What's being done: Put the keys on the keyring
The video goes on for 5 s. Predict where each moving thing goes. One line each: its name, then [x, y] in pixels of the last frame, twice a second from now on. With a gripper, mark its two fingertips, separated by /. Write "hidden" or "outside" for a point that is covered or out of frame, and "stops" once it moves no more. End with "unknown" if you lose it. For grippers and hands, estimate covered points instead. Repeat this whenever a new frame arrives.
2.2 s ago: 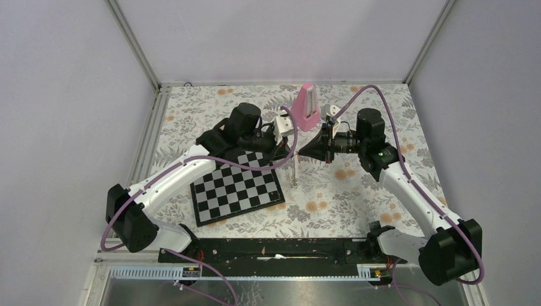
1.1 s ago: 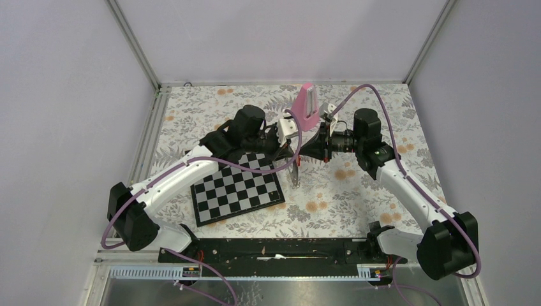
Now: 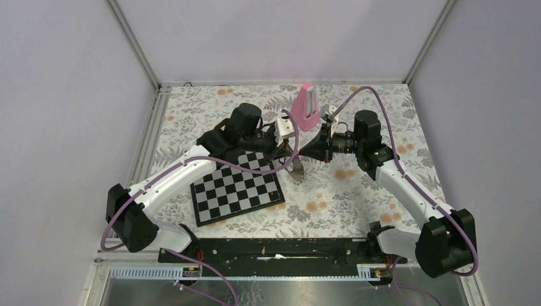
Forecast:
metal keyring holder plate: [296, 169] [296, 172] [297, 175] [300, 178] [300, 179] [299, 178] [300, 176] [302, 174] [304, 179] stops
key with red tag: [299, 156] [302, 162] [302, 165] [304, 167] [305, 168] [304, 168] [306, 167] [309, 166] stops
robot's left gripper: [294, 154]/[294, 154] [296, 156]/[296, 156] [298, 158]/[298, 158] [299, 162]/[299, 162] [301, 162]/[301, 162] [301, 161]/[301, 161] [300, 161]/[300, 162] [301, 152]/[300, 163] [309, 158]/[309, 164] stops
robot's right gripper: [299, 151]/[299, 151] [300, 156]/[301, 151] [305, 162]/[306, 154] [305, 163]/[305, 154] [304, 161]/[304, 157] [303, 161]/[303, 159] [304, 161]/[304, 161] [309, 159]/[309, 159] stops

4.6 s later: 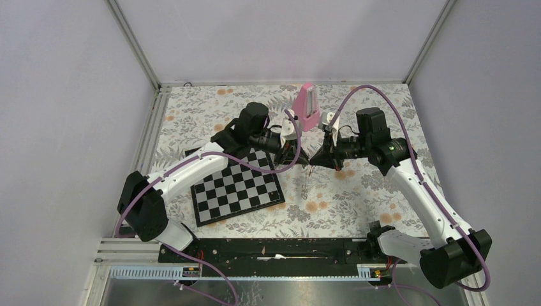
robot's left gripper: [310, 161]/[309, 163] [309, 162]/[309, 162] [305, 163]/[305, 163] [305, 161]/[305, 161] [304, 162]/[304, 162] [303, 161]/[303, 161] [303, 160]/[303, 160] [302, 160]/[302, 160] stops

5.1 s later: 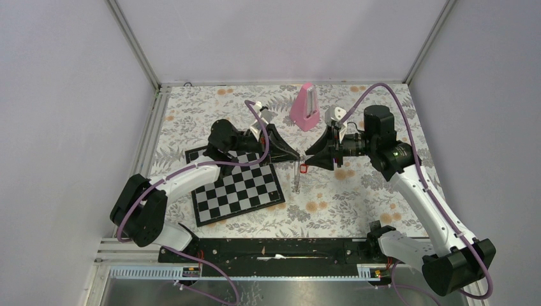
robot's left gripper: [300, 157]/[300, 157] [300, 157]/[300, 157] [300, 156]/[300, 157] [299, 153]/[298, 165] [306, 163]/[305, 170] [306, 164]/[305, 168] [306, 166]/[306, 166] [302, 161]/[302, 161] [303, 160]/[303, 160] stops
robot's right gripper: [305, 162]/[305, 152] [301, 159]/[302, 153] [302, 158]/[302, 158] [308, 163]/[308, 163] [307, 165]/[307, 165] [307, 165]/[307, 165] [307, 167]/[307, 167] [307, 169]/[309, 159] [305, 169]/[307, 160] [304, 167]/[304, 167] [301, 168]/[301, 168]

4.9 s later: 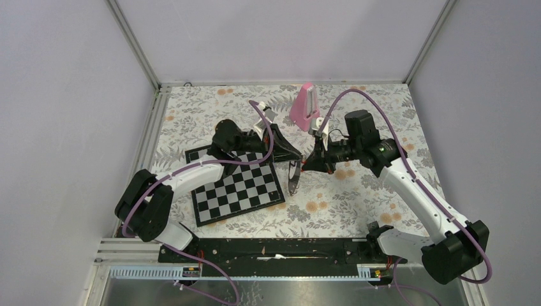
metal keyring holder plate: [294, 177] [293, 173] [301, 182] [299, 182] [298, 181] [297, 180] [302, 179] stops
key with red tag: [303, 165] [300, 167] [305, 169] [305, 171] [303, 171] [304, 171] [309, 170] [314, 171] [314, 171] [313, 170] [310, 169]
robot's right gripper: [302, 167]/[302, 167] [299, 169]/[299, 169] [305, 172]/[306, 162] [305, 168]/[307, 159] [304, 165]/[305, 157] [302, 163]/[302, 161] [306, 163]/[306, 163] [312, 161]/[312, 161] stops

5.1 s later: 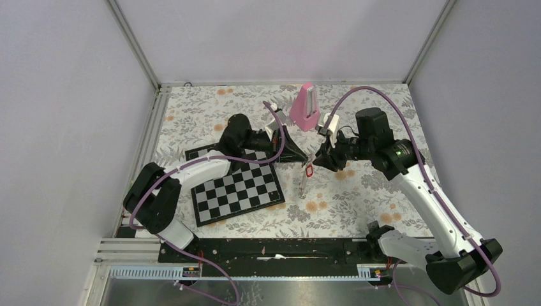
metal keyring holder plate: [303, 180] [302, 180] [299, 178] [302, 180] [305, 182] [308, 183] [303, 182] [299, 177] [290, 173] [297, 173] [307, 182]
robot's right gripper: [313, 162]/[315, 155] [309, 163]/[311, 153] [307, 161]/[307, 160] [310, 167]/[310, 167] [311, 167]/[311, 167] [312, 166]/[312, 166] [312, 173]/[314, 166] [308, 176]/[311, 162] [306, 169]/[306, 169] [303, 170]/[303, 170] [309, 170]/[310, 165]

